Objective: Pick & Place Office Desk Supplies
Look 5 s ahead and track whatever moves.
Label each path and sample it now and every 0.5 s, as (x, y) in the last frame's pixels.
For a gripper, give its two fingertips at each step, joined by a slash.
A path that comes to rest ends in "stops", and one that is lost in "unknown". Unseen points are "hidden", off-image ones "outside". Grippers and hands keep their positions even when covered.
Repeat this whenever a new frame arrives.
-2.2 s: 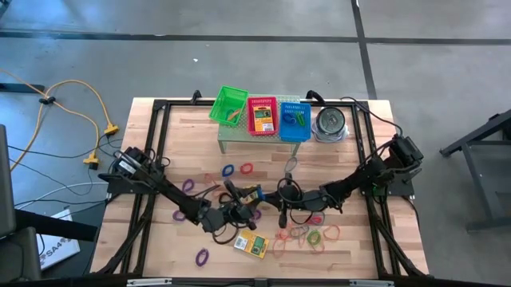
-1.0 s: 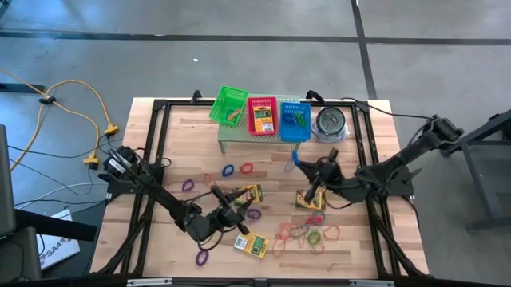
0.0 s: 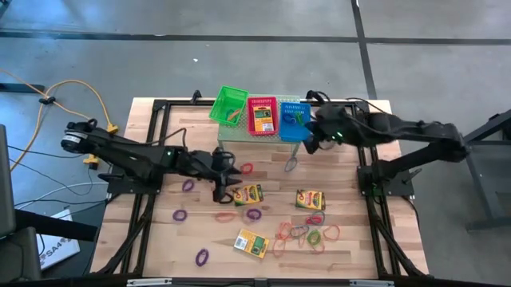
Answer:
blue hair tie: (306, 126) (287, 119) stops
robot's left gripper: (242, 173)/(242, 181) (241, 184)/(241, 192) (241, 185)/(241, 193) (240, 189)/(240, 198) (238, 196)/(238, 205) stops
robot's right gripper: (304, 125)/(304, 125) (292, 125)/(292, 125) (289, 123)/(292, 120) (294, 148)/(295, 146) (326, 182)/(328, 180) (316, 192)/(317, 189) (308, 182)/(310, 177) (309, 201)/(312, 190) (322, 226)/(326, 215) (331, 229)/(337, 221) (333, 232)/(338, 223)

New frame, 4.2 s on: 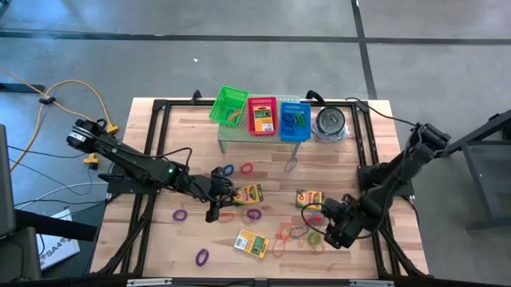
orange rubber band: hidden hidden hidden hidden hidden hidden (277, 217) (270, 211) (266, 207) (264, 206) (262, 204)
robot's left gripper: (237, 196)/(236, 204) (237, 196)/(237, 204) (237, 196)/(237, 204) (238, 197)/(237, 205) (243, 201)/(243, 209) (252, 201)/(252, 209) (255, 196)/(254, 207) (257, 198)/(254, 214) (263, 202)/(260, 217) (266, 204)/(263, 220) (265, 207)/(263, 217)
robot's right gripper: (327, 229)/(332, 219) (331, 229)/(337, 220) (334, 230)/(338, 222) (336, 227)/(336, 227) (327, 219)/(327, 219) (294, 217)/(294, 217) (280, 215)/(280, 215) (273, 210)/(273, 210) (263, 198)/(263, 198) stops

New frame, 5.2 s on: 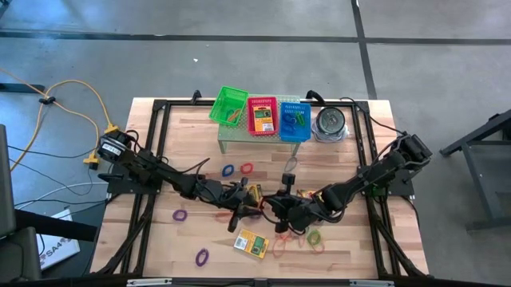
orange rubber band: (261, 203) (254, 196) (247, 190) (245, 168) hidden hidden hidden hidden hidden hidden hidden
green plastic basket: (228, 106) (228, 106) (228, 106) (228, 106) (228, 106) (229, 106) (229, 107) (232, 110) (232, 110) (232, 110) (233, 118)
robot's left gripper: (264, 210)/(264, 214) (264, 213)/(264, 213) (257, 201)/(257, 201) (245, 131)/(245, 131) (233, 92)/(233, 92) (240, 100)/(240, 100) (238, 111)/(238, 111) (241, 115)/(241, 115) (240, 117)/(240, 117) (241, 118)/(242, 119) (243, 122)/(244, 123)
robot's right gripper: (262, 198)/(263, 197) (262, 209)/(263, 201) (278, 228)/(279, 213) (278, 231)/(279, 215) stops

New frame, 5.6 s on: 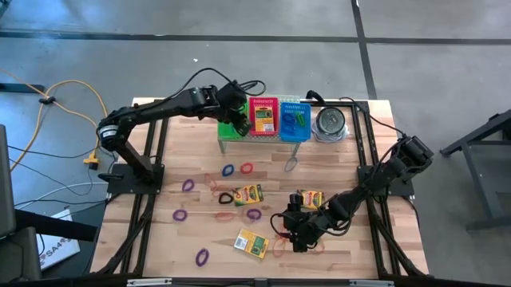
purple hair tie: (188, 185) (188, 185) (188, 185) (188, 185) (188, 185) (188, 185) (188, 185) (188, 185) hidden hidden (239, 203)
robot's left gripper: (239, 113)/(246, 120) (235, 114)/(241, 123) (211, 171)/(212, 181) (203, 171)/(206, 180) (189, 171)/(195, 177) (179, 173)/(187, 177) (183, 177)/(190, 183) (178, 182)/(184, 187) (184, 180)/(185, 181) (202, 175)/(202, 176) (240, 199)/(240, 199)

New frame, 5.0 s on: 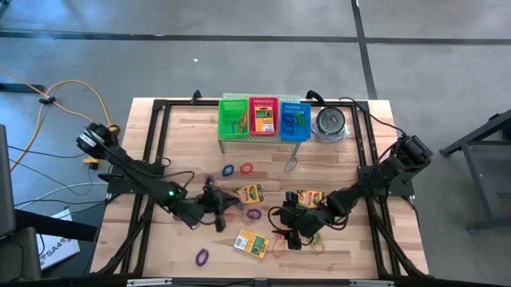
purple hair tie: (239, 203) (248, 200) (254, 198) (254, 198) (258, 198) (265, 196) (271, 195) hidden hidden hidden hidden
robot's left gripper: (240, 199)/(240, 199) (255, 195)/(255, 195) (255, 194)/(255, 194) (255, 194)/(255, 194) (255, 196)/(255, 196) (256, 196)/(258, 203) (254, 201)/(257, 213) (250, 197)/(251, 209) (247, 202)/(247, 215) (244, 211)/(244, 223) (244, 212)/(243, 225)
robot's right gripper: (271, 231)/(271, 216) (261, 208)/(264, 196) (251, 212)/(254, 200) (251, 207)/(254, 195) (252, 201)/(252, 199) (253, 203)/(253, 202) (277, 189)/(277, 189) (296, 148)/(296, 148) (293, 120)/(294, 119) (290, 120)/(292, 119) (285, 119)/(290, 116)

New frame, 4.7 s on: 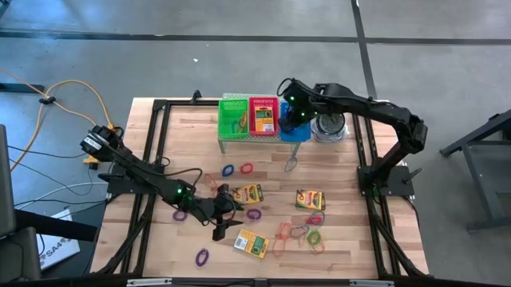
orange rubber band: (211, 182) (211, 182) hidden hidden hidden hidden hidden hidden hidden hidden (238, 157)
robot's left gripper: (244, 211)/(244, 223) (243, 213)/(242, 226) (236, 207)/(236, 219) (205, 183)/(206, 194) (210, 180)/(208, 191) (209, 182)/(209, 192) (210, 182)/(210, 191) (211, 183)/(211, 183) (208, 186)/(208, 186) (225, 188)/(225, 188) (238, 162)/(238, 162)
robot's right gripper: (288, 121)/(291, 119) (282, 117)/(288, 113) (288, 159)/(292, 153) (295, 195)/(299, 189) (294, 199)/(298, 192) (292, 199)/(296, 193) stops

